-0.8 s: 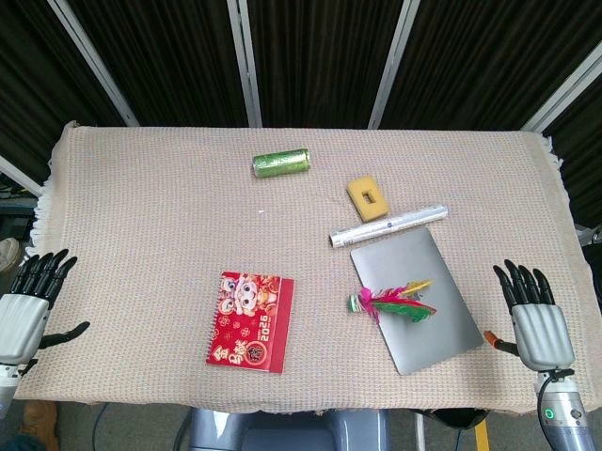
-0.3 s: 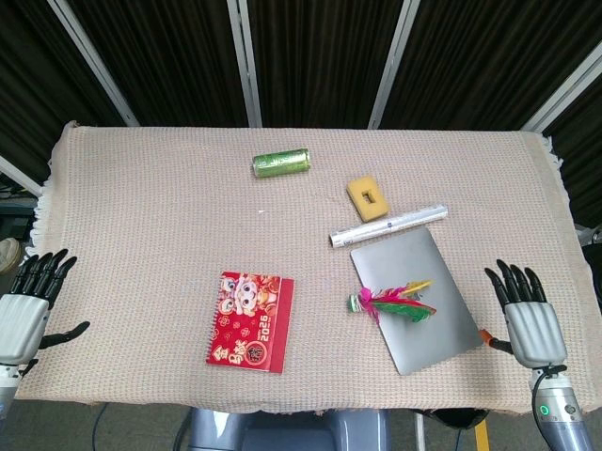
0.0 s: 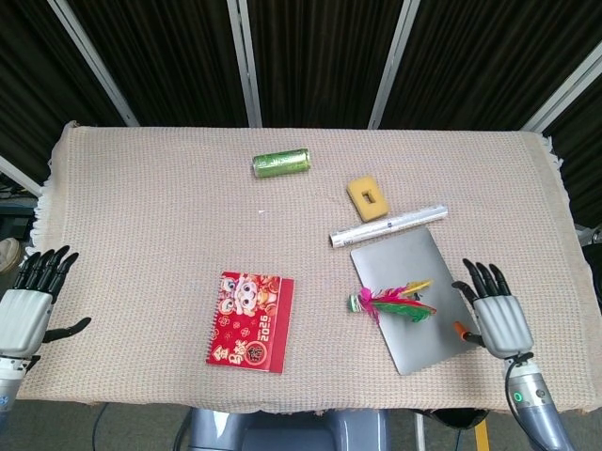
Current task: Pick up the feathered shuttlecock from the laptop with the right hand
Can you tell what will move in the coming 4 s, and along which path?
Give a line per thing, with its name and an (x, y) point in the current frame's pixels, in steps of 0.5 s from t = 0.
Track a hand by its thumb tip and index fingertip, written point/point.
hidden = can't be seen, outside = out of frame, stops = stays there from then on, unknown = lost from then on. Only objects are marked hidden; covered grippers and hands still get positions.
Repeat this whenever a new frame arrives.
colorful feathered shuttlecock: (392, 303) (392, 303) (392, 303) (390, 303) (377, 306) (350, 314) (328, 311) (328, 296) (335, 292)
left robot hand: (89, 319)/(77, 254) (90, 314)/(77, 248) (89, 313)/(75, 247) (88, 312)/(74, 247) (86, 314)/(71, 247) (77, 315)/(57, 247) (68, 315)/(45, 245) (68, 316)/(45, 246) (71, 318)/(51, 247)
right robot hand: (456, 325)/(453, 285) (425, 335)/(420, 297) (422, 326)/(418, 299) (416, 321)/(412, 302) (395, 321)/(391, 304) (352, 324)/(347, 310) (315, 317)/(309, 305) (307, 298)/(294, 275) (311, 295)/(287, 255)

